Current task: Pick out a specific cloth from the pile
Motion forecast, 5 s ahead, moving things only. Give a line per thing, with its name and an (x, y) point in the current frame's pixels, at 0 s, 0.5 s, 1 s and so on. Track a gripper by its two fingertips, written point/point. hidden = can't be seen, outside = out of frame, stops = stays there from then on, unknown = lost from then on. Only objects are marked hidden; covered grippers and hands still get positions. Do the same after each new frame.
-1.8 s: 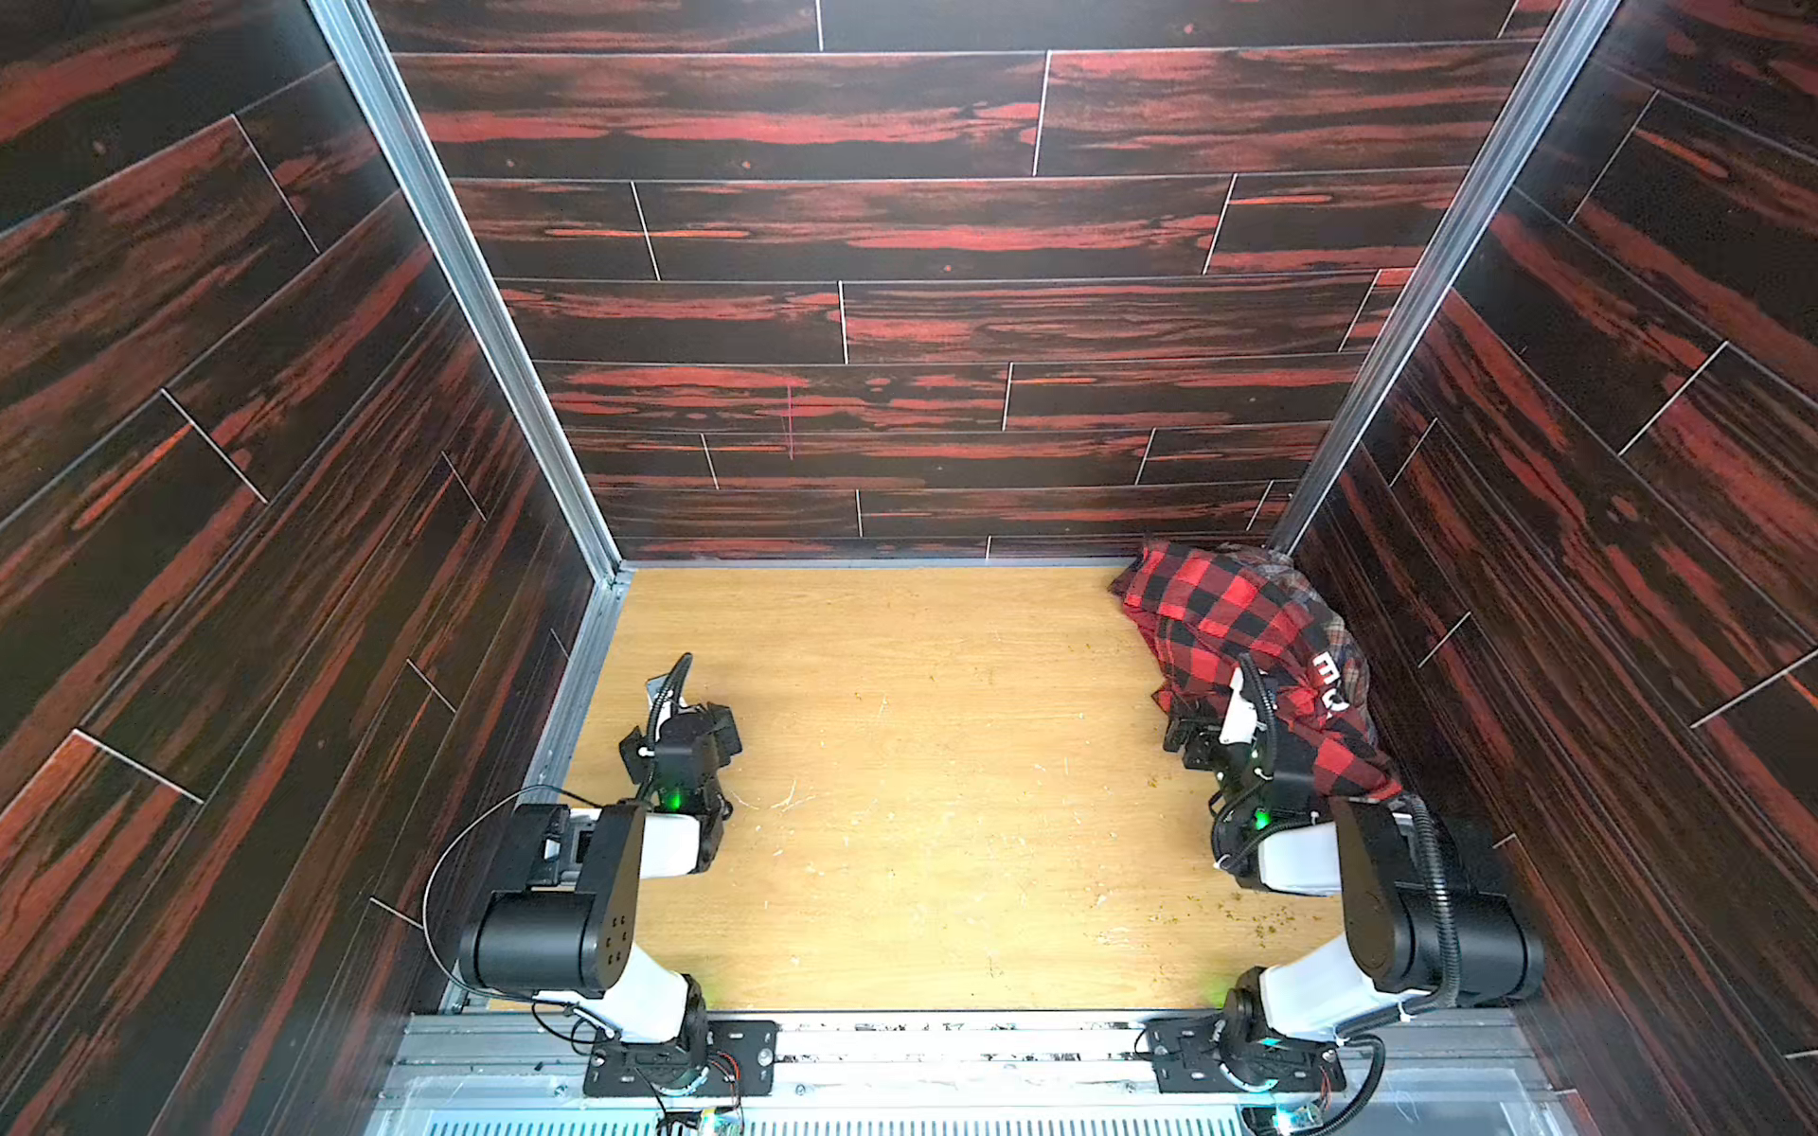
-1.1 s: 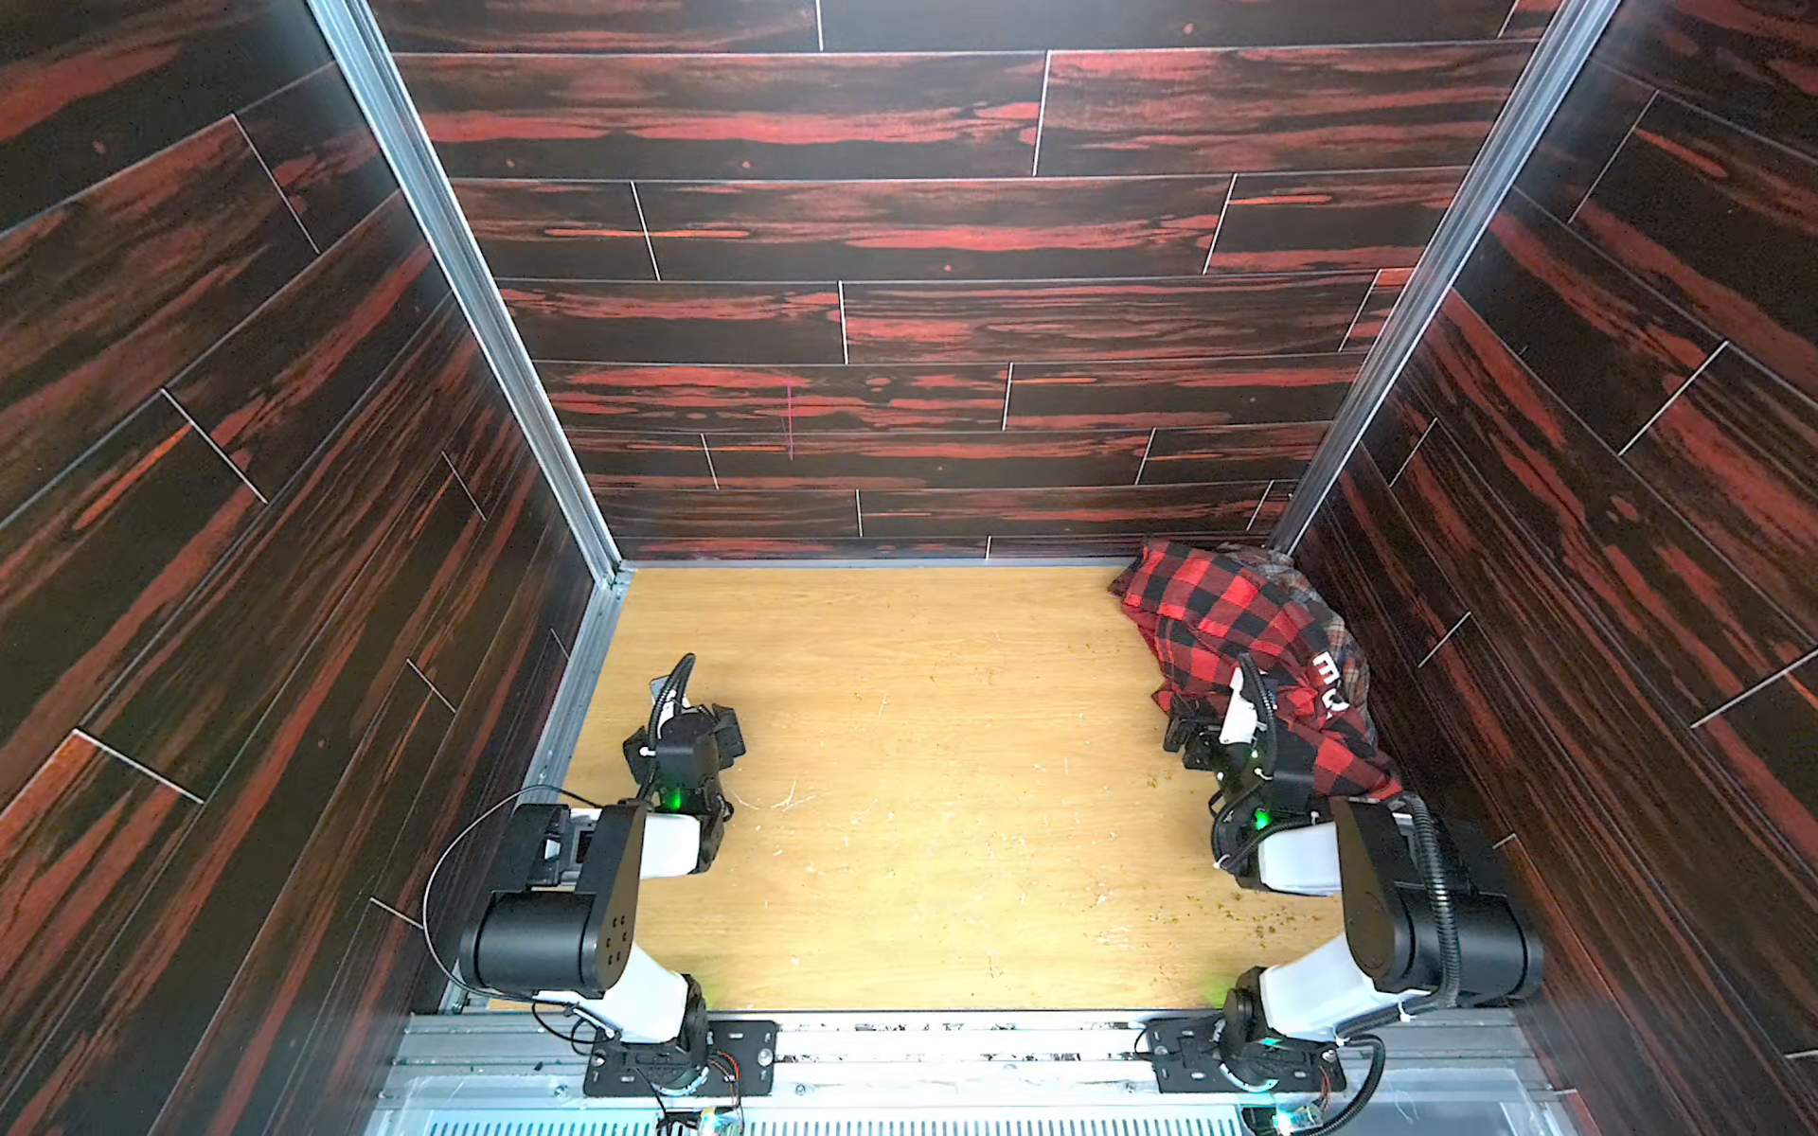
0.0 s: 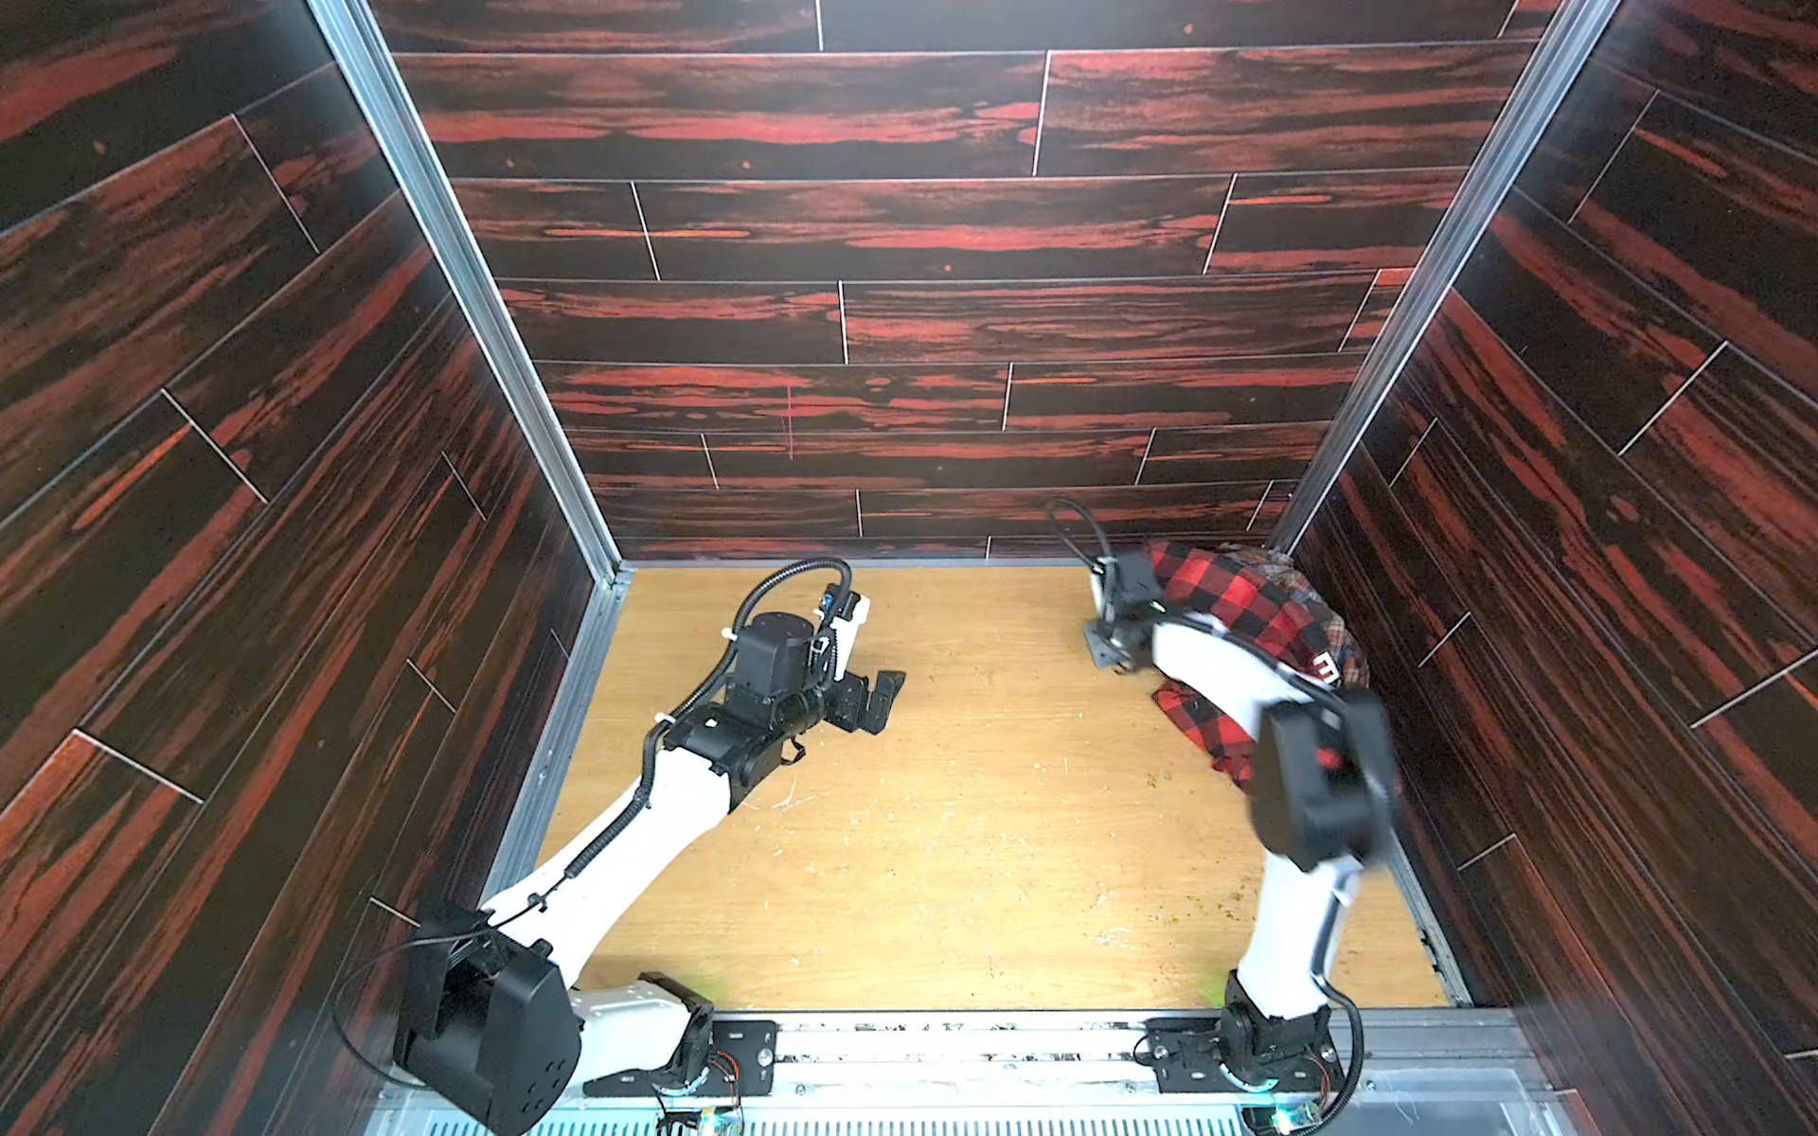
maroon cloth: (1170, 619) (1170, 619) (1170, 619) (1165, 629) (1150, 558) (1111, 483) (870, 612) (801, 659) (797, 666) (798, 667) (781, 649)
left gripper: (861, 667)/(906, 673) (854, 658)/(900, 659) (849, 650)/(895, 648) (851, 650)/(897, 648) (852, 650)/(898, 648) (804, 628)/(852, 623) (679, 695)/(741, 687) (685, 749)/(739, 731) (707, 760)/(757, 734) (717, 752)/(758, 727) (703, 622)/(727, 609)
right gripper: (1096, 656)/(1128, 665) (1101, 645)/(1129, 646) (1106, 638)/(1130, 632) (1113, 615)/(1128, 613) (1191, 452)/(1203, 445) (1106, 346)/(1119, 336) (868, 429)/(880, 420) (866, 568)/(880, 588) (921, 686)/(947, 732) (939, 727)/(974, 781) (941, 725)/(976, 779)

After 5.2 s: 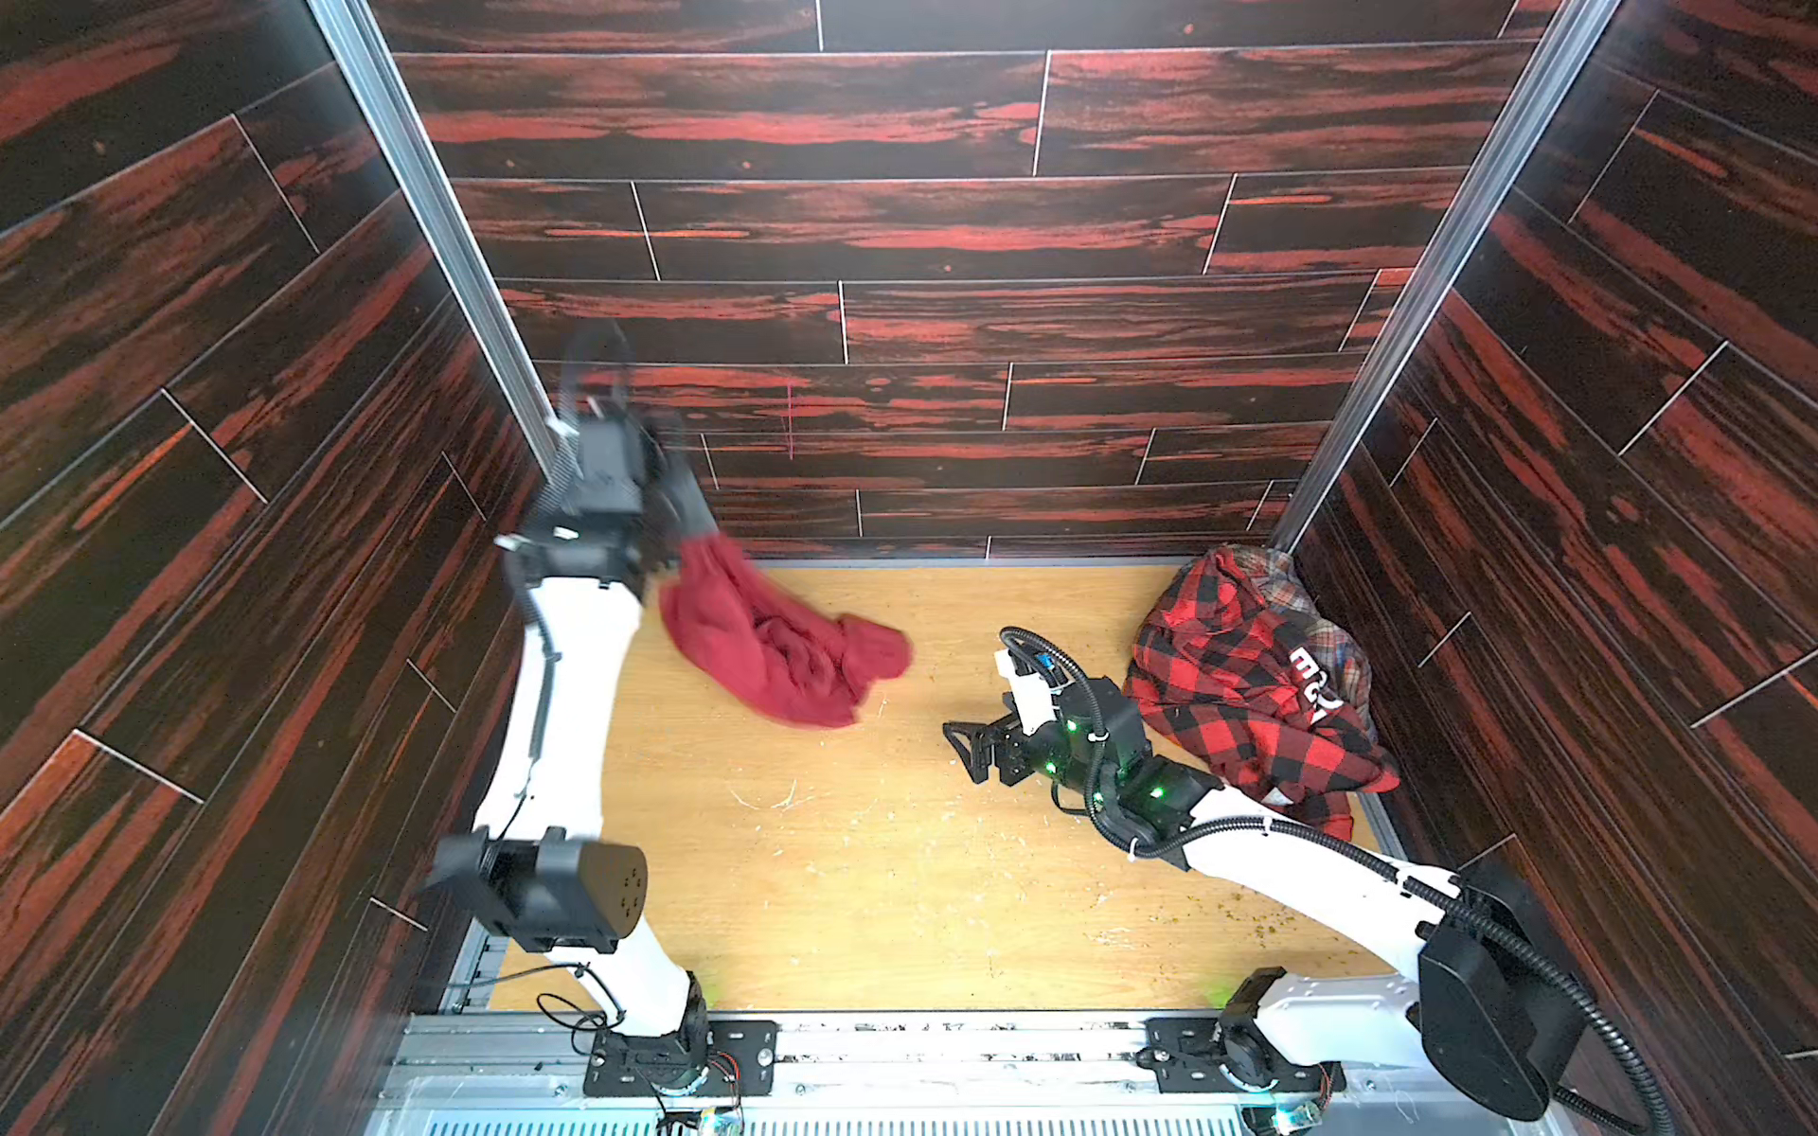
maroon cloth: (770, 636) (648, 630) (724, 630) (710, 671) (707, 679) (707, 679) (707, 686) (709, 687) (712, 686) (719, 682) (749, 659)
left gripper: (690, 537)/(707, 531) (659, 454)/(676, 443) (713, 503)/(730, 491) (656, 619)/(685, 600) (729, 633)/(769, 624) (739, 649)/(777, 641) (697, 667)/(741, 649) (655, 737)/(704, 701) (641, 749)/(681, 718) (639, 719)/(665, 699) (714, 648)/(734, 634)
right gripper: (943, 724)/(977, 778) (952, 716)/(986, 772) (952, 716)/(986, 775) (949, 723)/(983, 780) (951, 731)/(985, 786) (952, 735)/(986, 789) (954, 742)/(988, 796) (922, 763)/(968, 817) stops

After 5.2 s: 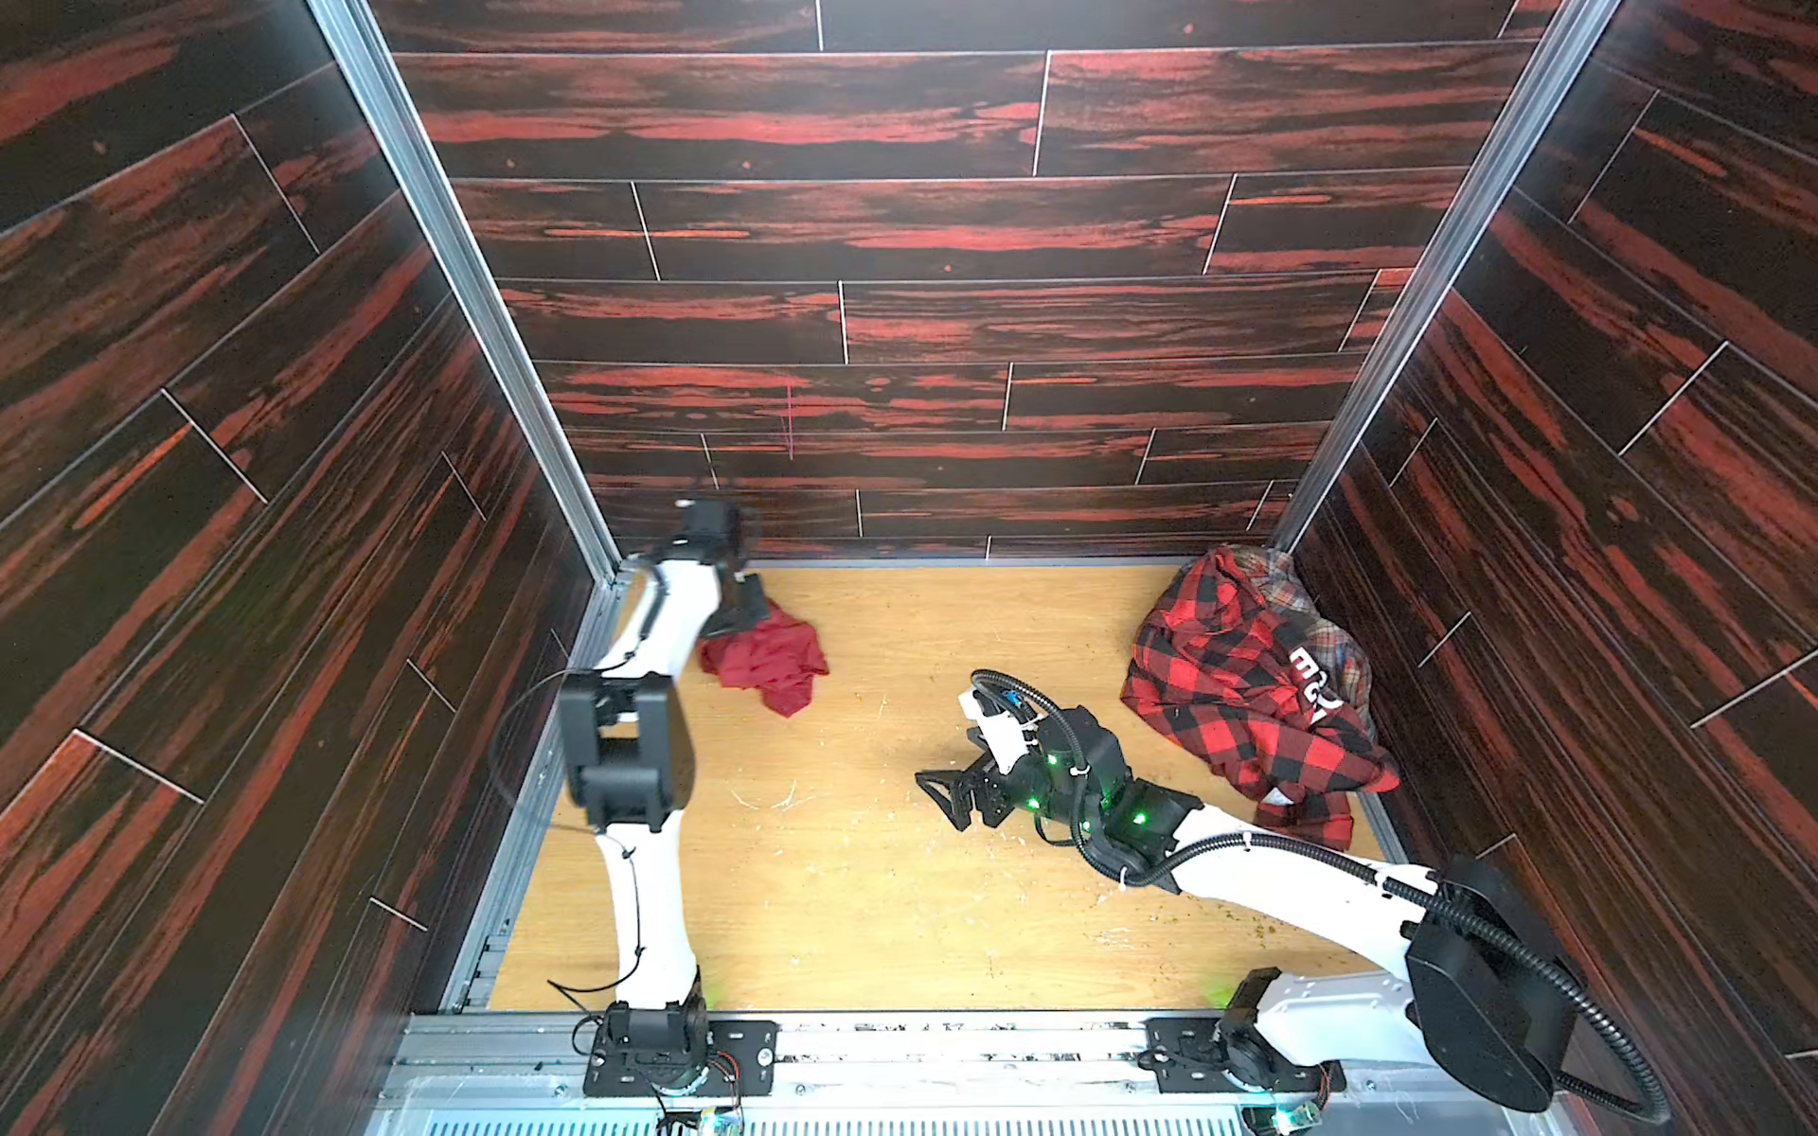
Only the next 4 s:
left gripper: (744, 619)/(761, 608) (787, 630)/(804, 622) (763, 648)/(800, 640) (761, 634)/(805, 628) (709, 699)/(761, 688) (669, 728)/(745, 712) (636, 744)/(738, 721) stops
right gripper: (915, 775)/(960, 829) (918, 781)/(963, 832) (923, 784)/(966, 835) (923, 784)/(966, 835) (996, 752)/(1025, 805) (1077, 747)/(1118, 784) (1156, 750)/(1216, 767) (1173, 734)/(1243, 741) (1173, 722)/(1246, 728)

